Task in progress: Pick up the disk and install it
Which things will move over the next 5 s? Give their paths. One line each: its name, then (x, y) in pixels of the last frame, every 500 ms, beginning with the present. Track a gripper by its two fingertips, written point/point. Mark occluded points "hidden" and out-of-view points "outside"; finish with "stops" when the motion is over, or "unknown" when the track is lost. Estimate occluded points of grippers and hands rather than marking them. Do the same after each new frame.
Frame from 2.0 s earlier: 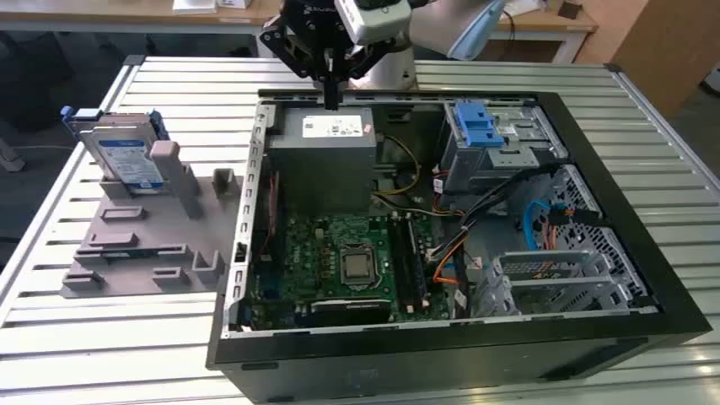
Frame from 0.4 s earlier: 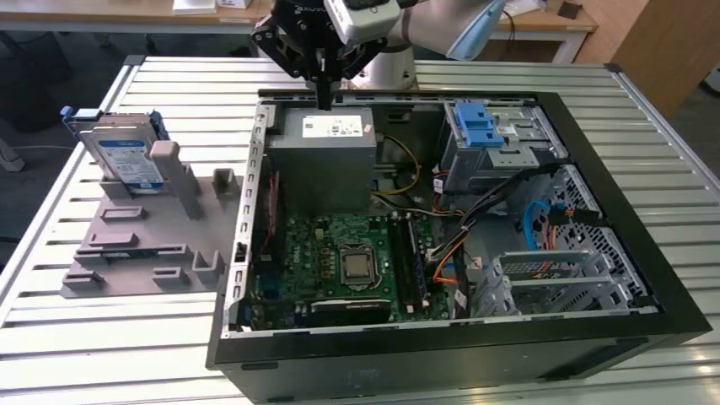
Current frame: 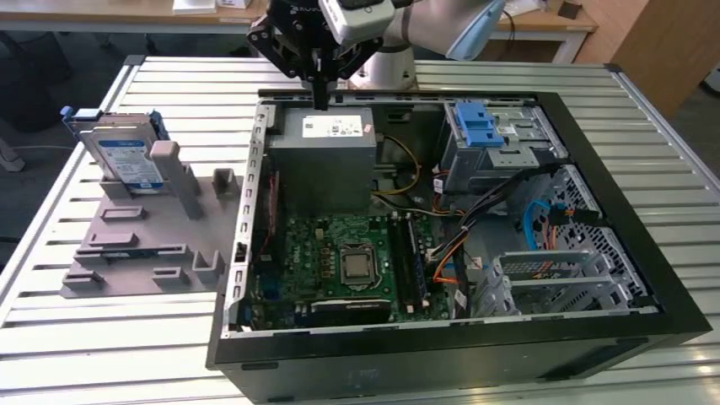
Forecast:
gripper: (325, 108)/(324, 108) (322, 108)/(321, 108) (318, 108)/(318, 108) (315, 108)/(314, 108) (313, 108)/(312, 108) (310, 108)/(309, 108) (308, 109)/(308, 109) (306, 109)/(305, 109) (304, 109)/(303, 109) (301, 109)/(301, 109) (296, 109)/(296, 109)

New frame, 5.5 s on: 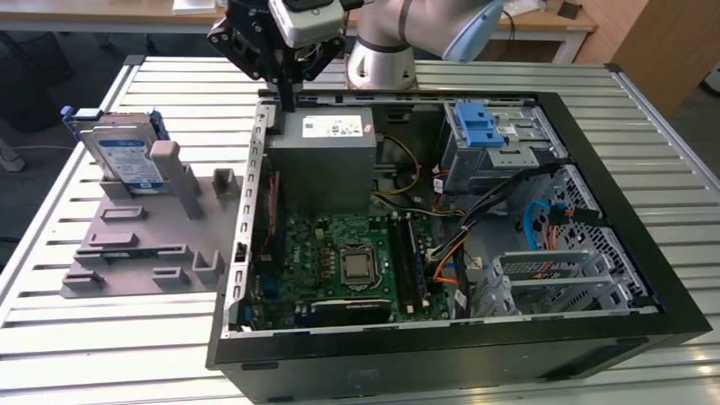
gripper: (293, 110)/(293, 110) (291, 110)/(291, 110) (289, 110)/(288, 110) (286, 111)/(285, 111) (282, 111)/(282, 111) (279, 112)/(279, 112) (276, 112)/(275, 112) (272, 113)/(271, 113) (268, 113)/(267, 113) (264, 113)/(263, 113) (260, 114)/(259, 114)

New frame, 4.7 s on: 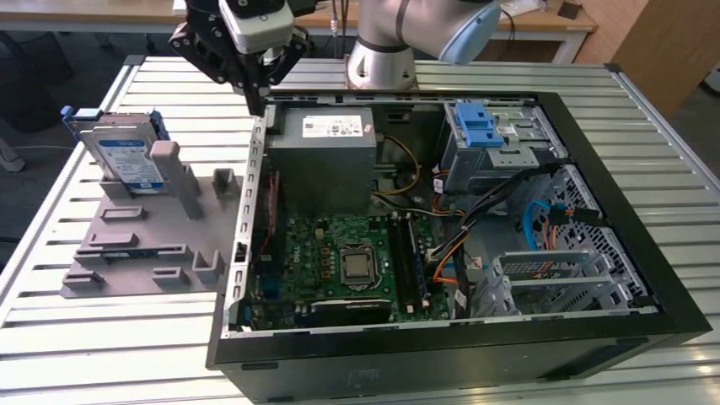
gripper: (262, 114)/(262, 114) (258, 114)/(258, 114) (255, 114)/(255, 114) (251, 115)/(251, 115) (247, 115)/(247, 115) (243, 115)/(242, 115) (238, 116)/(238, 116) (233, 116)/(233, 116) (229, 116)/(228, 116) (224, 117)/(223, 117) (218, 117)/(218, 117)

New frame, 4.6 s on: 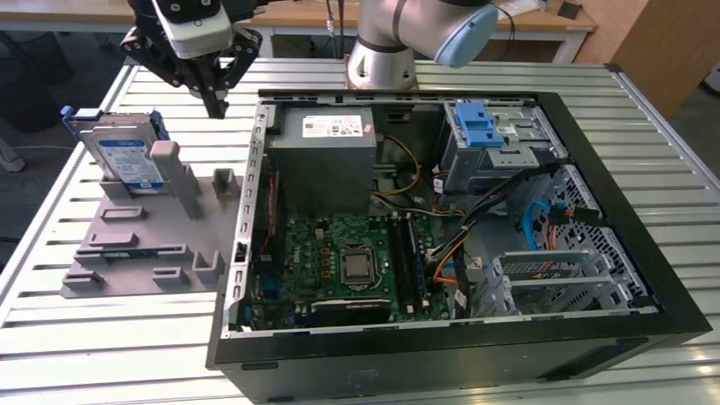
gripper: (223, 117)/(222, 117) (217, 117)/(217, 117) (212, 117)/(211, 117) (206, 117)/(205, 117) (200, 116)/(199, 116) (197, 114)/(196, 114) (194, 113)/(193, 113) (191, 113)/(190, 113) (188, 112)/(187, 112) (185, 111)/(184, 111) (181, 111)/(180, 111)

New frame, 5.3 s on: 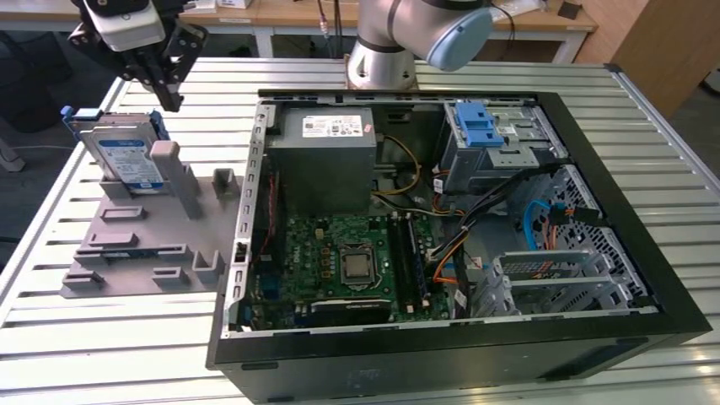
gripper: (178, 110)/(178, 110) (174, 110)/(174, 110) (170, 109)/(170, 109) (166, 109)/(166, 109) (162, 108)/(161, 108) (157, 108)/(157, 108) (152, 107)/(152, 107) (147, 107)/(146, 107) (141, 107)/(141, 107) (136, 107)/(136, 107) (130, 106)/(130, 106)

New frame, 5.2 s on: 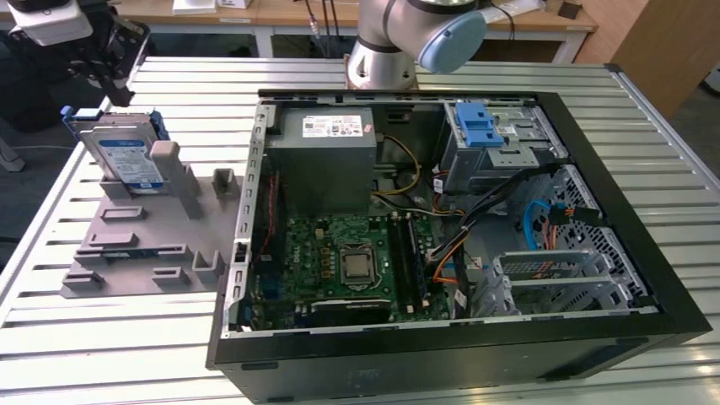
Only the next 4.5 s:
gripper: (128, 106)/(128, 106) (124, 105)/(124, 105) (120, 103)/(119, 103) (116, 101)/(115, 101) (112, 101)/(112, 101) (107, 101)/(106, 101) (103, 102)/(103, 102) (100, 103)/(99, 103) (95, 104)/(95, 104) (91, 104)/(90, 104)

